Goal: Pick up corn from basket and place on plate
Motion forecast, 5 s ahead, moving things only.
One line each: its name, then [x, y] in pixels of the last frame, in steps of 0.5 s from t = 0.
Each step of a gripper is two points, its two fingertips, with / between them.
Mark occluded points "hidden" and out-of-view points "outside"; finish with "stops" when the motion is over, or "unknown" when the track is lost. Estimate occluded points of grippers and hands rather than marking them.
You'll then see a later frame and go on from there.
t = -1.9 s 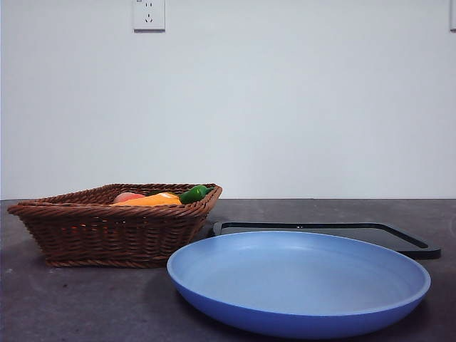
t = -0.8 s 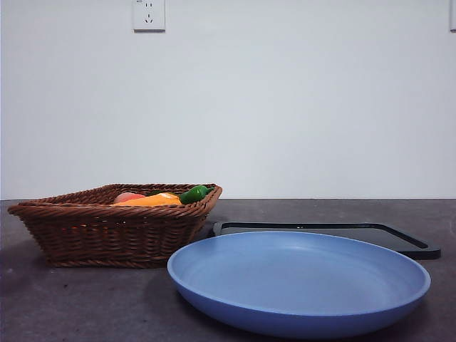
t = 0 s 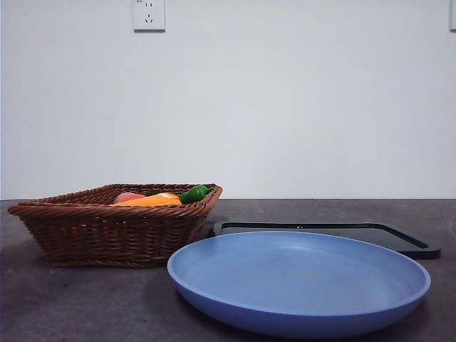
blue plate: [299, 283] [299, 283] [298, 283] [307, 272] [350, 225] [363, 190] [362, 186] [361, 183] [359, 173] [337, 179] [319, 189]
orange corn cob: [144, 208] [144, 208] [144, 208] [144, 208] [144, 208] [144, 208] [142, 208] [143, 208] [150, 162] [191, 96] [251, 138]
left gripper: outside outside outside outside [65, 71]/[20, 118] [146, 159]/[101, 167] [162, 199]/[120, 198] [166, 216]/[135, 209] [175, 166]/[149, 159] [225, 90]/[191, 92] [292, 133]/[254, 134]
right gripper: outside [396, 170]/[437, 199] [373, 255]/[409, 271] [393, 259]/[405, 262] [438, 197]/[450, 204] outside [451, 155]/[455, 164] [449, 154]/[455, 163] [447, 151]/[455, 159] [419, 177]/[429, 182] [398, 192]/[411, 196]

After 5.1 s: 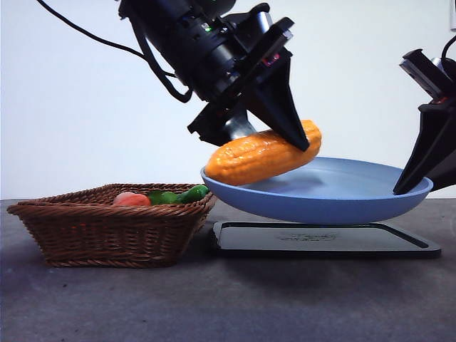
blue plate: [317, 190] [316, 184] [319, 183] [312, 193] [305, 224] stops
orange corn cob: [263, 153] [284, 161] [312, 170] [319, 186] [311, 218] stops
left gripper: [306, 148]/[266, 148] [324, 150]/[282, 154] [303, 66]/[273, 82] [259, 19]/[248, 14] outside outside outside outside outside outside outside
right gripper: [395, 193]/[408, 197] [393, 188]/[407, 193] [393, 187]/[405, 190] [378, 193]/[388, 197] [372, 207]/[386, 213] [384, 165]/[406, 179] [404, 42]/[429, 62] [428, 6]/[445, 22] outside outside outside

